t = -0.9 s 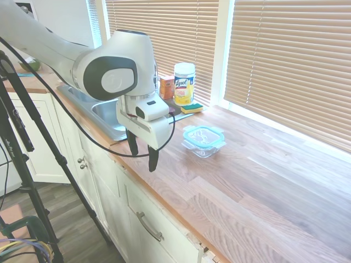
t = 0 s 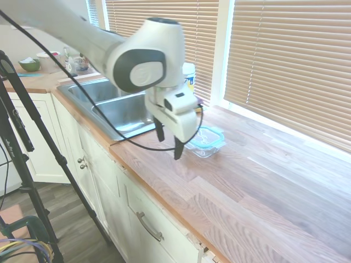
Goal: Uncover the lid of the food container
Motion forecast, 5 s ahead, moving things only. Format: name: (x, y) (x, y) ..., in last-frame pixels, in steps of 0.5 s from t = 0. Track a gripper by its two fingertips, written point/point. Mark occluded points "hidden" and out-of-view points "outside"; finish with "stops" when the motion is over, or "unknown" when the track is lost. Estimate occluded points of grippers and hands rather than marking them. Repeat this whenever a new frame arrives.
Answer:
clear lid with teal rim: (203, 137) (203, 137) (203, 137) (203, 137) (203, 137) (203, 137) (205, 137) (204, 136) (198, 129) (189, 116) (172, 116)
gripper: (185, 155)/(171, 140) (214, 151)/(198, 134) (222, 148)/(207, 131) (222, 152)/(207, 135) (224, 153)/(210, 135) (221, 150)/(213, 138) (219, 148)/(215, 142) (217, 141)/(217, 141) (213, 126)/(213, 126) (188, 102)/(188, 102) (164, 117)/(164, 117)

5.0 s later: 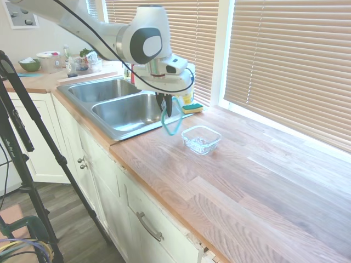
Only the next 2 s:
clear lid with teal rim: (172, 116) (155, 128) (146, 129) (156, 133) (164, 136)
gripper: (164, 117)/(164, 117) (151, 129)/(151, 129) (145, 128)/(145, 128) (151, 131)/(150, 131) (157, 127)/(150, 128)

